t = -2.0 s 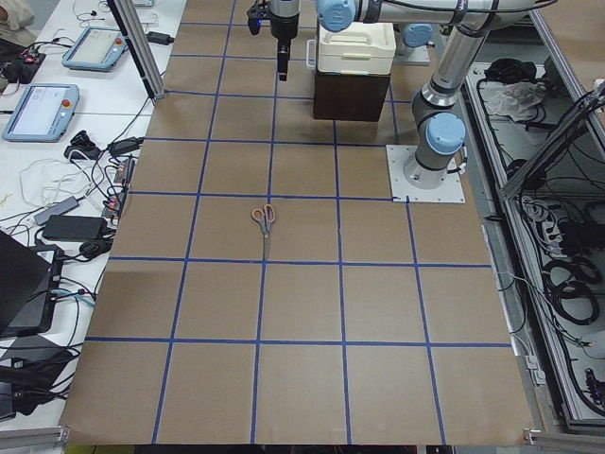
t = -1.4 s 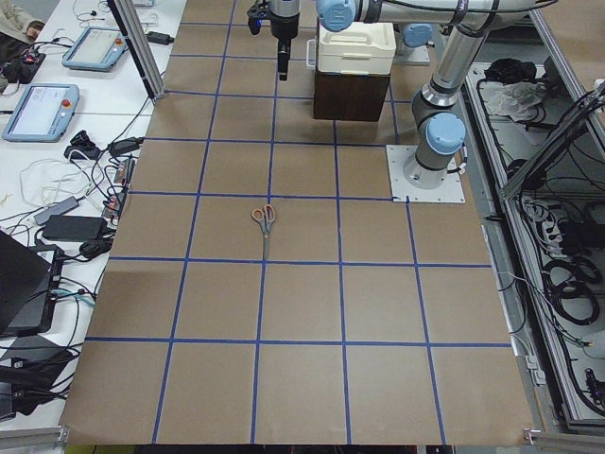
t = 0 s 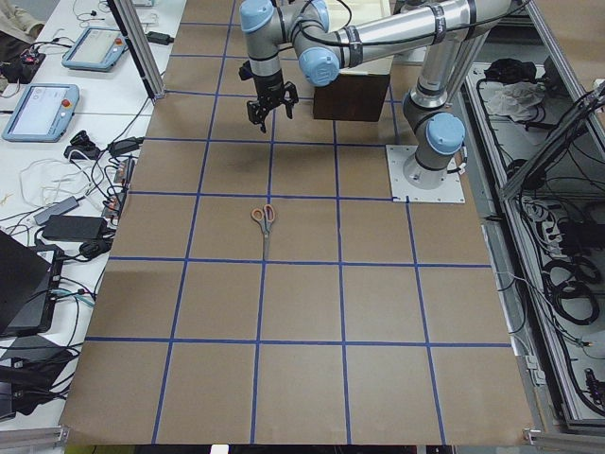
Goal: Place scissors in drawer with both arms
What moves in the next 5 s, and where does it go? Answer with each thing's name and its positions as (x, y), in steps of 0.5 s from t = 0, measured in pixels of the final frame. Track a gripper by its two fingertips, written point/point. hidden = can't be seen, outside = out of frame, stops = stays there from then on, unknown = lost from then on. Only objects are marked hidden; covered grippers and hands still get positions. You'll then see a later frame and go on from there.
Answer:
wooden drawer with white handle: (339, 61) (339, 61) (339, 61) (339, 61) (339, 61) (339, 61) (338, 61) (337, 61) (329, 61) (321, 61) (313, 61)
robot's left gripper: (265, 132)/(289, 119) (254, 170)/(282, 163) (250, 200)/(278, 198) (247, 218)/(273, 220) (250, 226)/(274, 228) (254, 230)/(276, 231) (256, 230)/(277, 232) (261, 231)/(272, 232) stops
robot's right gripper: (292, 13)/(275, 10) (290, 23)/(270, 24) (296, 38)/(276, 42) (304, 49)/(284, 56) (308, 53)/(287, 60) (311, 56)/(291, 64) (313, 59)/(294, 66) (308, 60)/(293, 66) (298, 63)/(285, 67) (288, 62)/(275, 66) (282, 62)/(268, 65)

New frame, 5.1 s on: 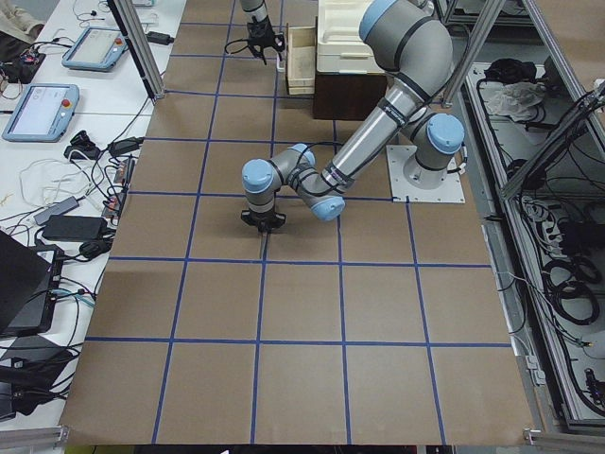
orange-handled scissors: (263, 229) (259, 210) (255, 192) (252, 173) (254, 160) (256, 148) (261, 128) (270, 95) (278, 65) (282, 56) (286, 52)
wooden drawer with white handle: (312, 61) (305, 61) (299, 61) (292, 61) stops
robot's left gripper: (261, 229)/(270, 230) (257, 218)/(266, 220) (251, 196)/(260, 198) (250, 176)/(259, 178) (251, 163)/(260, 165) (254, 153)/(263, 154) (259, 133)/(268, 135) (268, 95)/(276, 96) (275, 70)/(283, 71) (280, 58)/(288, 58) (285, 58)/(293, 59)
robot's right gripper: (281, 62)/(267, 66) (271, 65)/(257, 68) (265, 67)/(250, 69) (261, 64)/(245, 66) (257, 63)/(242, 64) (255, 53)/(237, 53) (259, 20)/(237, 14) outside outside outside outside

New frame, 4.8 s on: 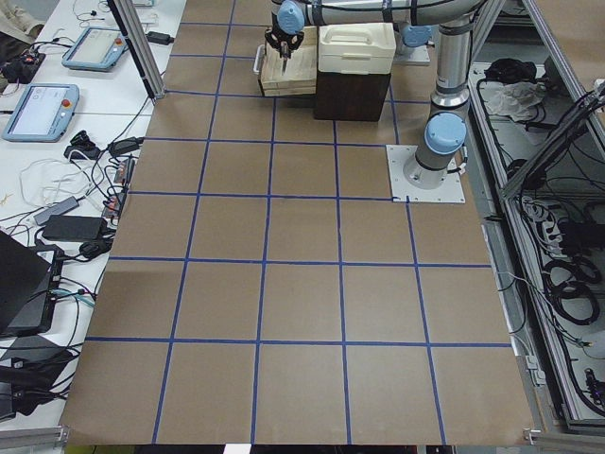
robot's left gripper: (282, 58)/(290, 58) (288, 60)/(295, 60) (289, 62)/(296, 62) (284, 61)/(299, 61) (275, 54)/(297, 54) (255, 50)/(280, 49) (242, 66)/(266, 57) (259, 80)/(272, 63) (272, 82)/(278, 63) stops

